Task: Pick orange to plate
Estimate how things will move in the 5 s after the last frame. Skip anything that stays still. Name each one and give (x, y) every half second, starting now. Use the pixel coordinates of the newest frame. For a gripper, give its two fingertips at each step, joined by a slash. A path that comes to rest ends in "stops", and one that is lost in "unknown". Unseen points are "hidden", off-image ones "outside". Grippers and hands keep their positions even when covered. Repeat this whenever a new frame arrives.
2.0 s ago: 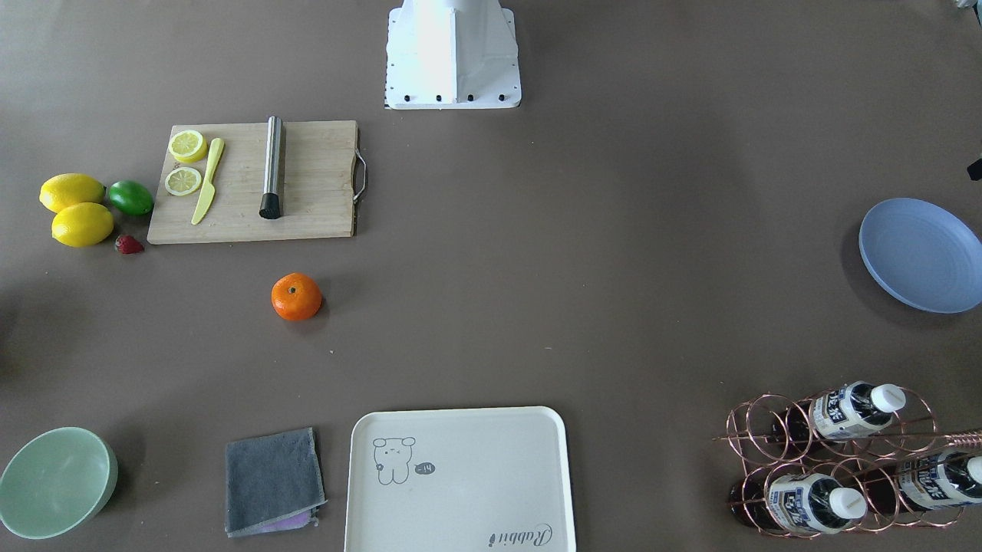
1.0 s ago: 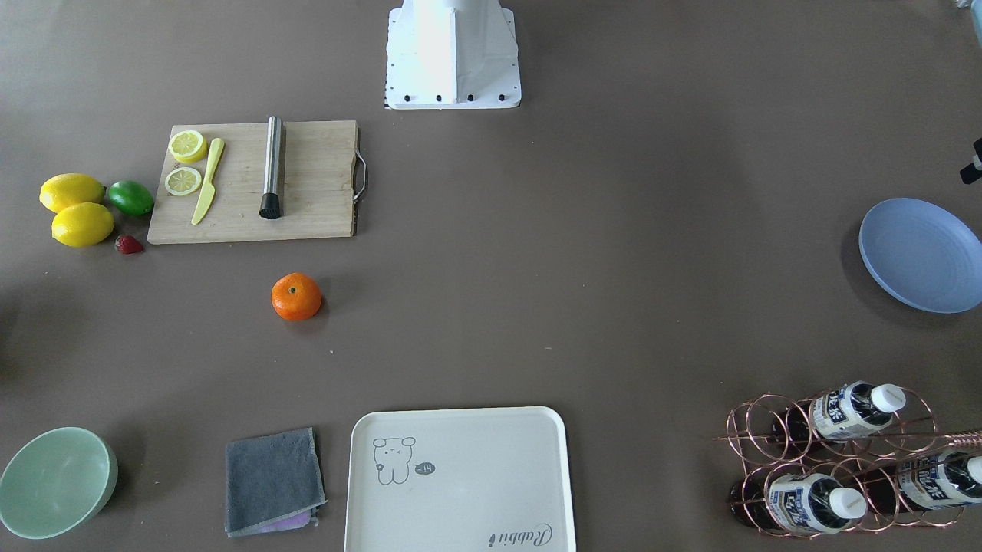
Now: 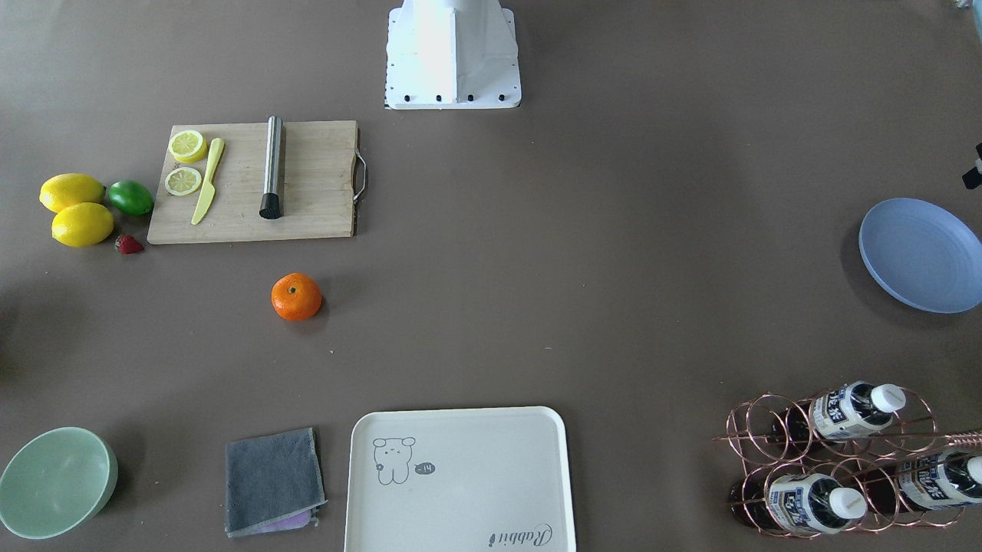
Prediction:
blue plate: (922, 255) (922, 255) (922, 255) (922, 255) (922, 255) (922, 255) (922, 255) (922, 255) (918, 261) (913, 267) (888, 270)
robot's left gripper: outside/(966, 186) outside/(966, 186) outside/(965, 185) outside/(964, 182) outside/(968, 186) outside/(980, 223) outside outside/(979, 242) outside/(962, 250) outside/(965, 256) (975, 269)/(973, 269)

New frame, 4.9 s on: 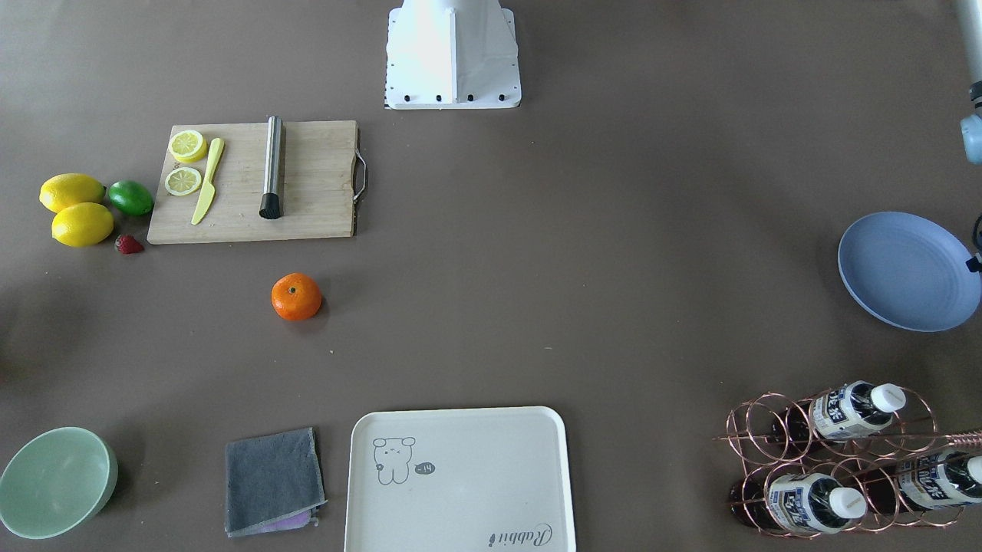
blue plate: (910, 271) (803, 265) (697, 259) (596, 252) (539, 241) (483, 230) (455, 224) stops
orange: (296, 296) (296, 296) (296, 296) (296, 296) (296, 296) (296, 296) (298, 297) (301, 299) (308, 299) (323, 294) (421, 240)
robot's left gripper: (976, 266)/(975, 266) (935, 272)/(933, 272) (786, 243)/(784, 243) (650, 232)/(649, 232) (561, 219)/(560, 219) (524, 210)/(522, 210) (517, 205)/(515, 205) (515, 205)/(514, 205) (517, 204)/(511, 205) (540, 201)/(507, 203) (659, 234)/(623, 235)
robot's right gripper: outside (29, 242)/outside (165, 255)/(96, 273) (275, 266)/(213, 279) (309, 270)/(253, 280) (319, 276)/(264, 283) (323, 280)/(269, 286) (329, 286)/(278, 292) (324, 299)/(277, 303) (344, 294)/(300, 298) (457, 230)/(415, 234)

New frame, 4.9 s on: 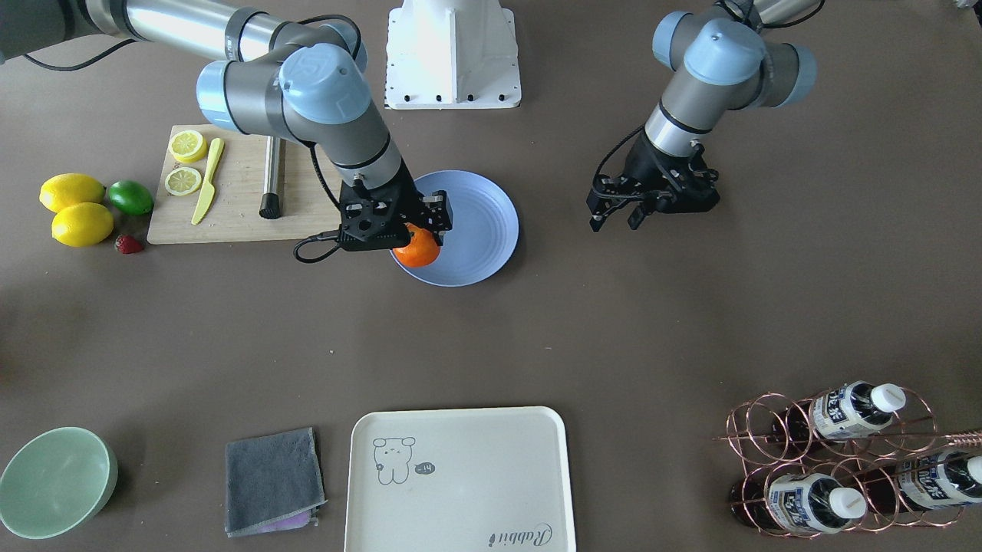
orange: (414, 244) (444, 226) (457, 218) stops
robot's left gripper: (628, 226)/(593, 228) (718, 249)/(680, 249) (721, 249)/(682, 249) (724, 251)/(684, 251) (812, 262)/(771, 261) outside/(969, 238) outside outside stops
robot's right gripper: (436, 244)/(394, 248) (481, 217)/(441, 220) (478, 222)/(438, 224) (478, 222)/(428, 225) (395, 236)/(339, 241) (151, 252)/(86, 267) outside outside stops

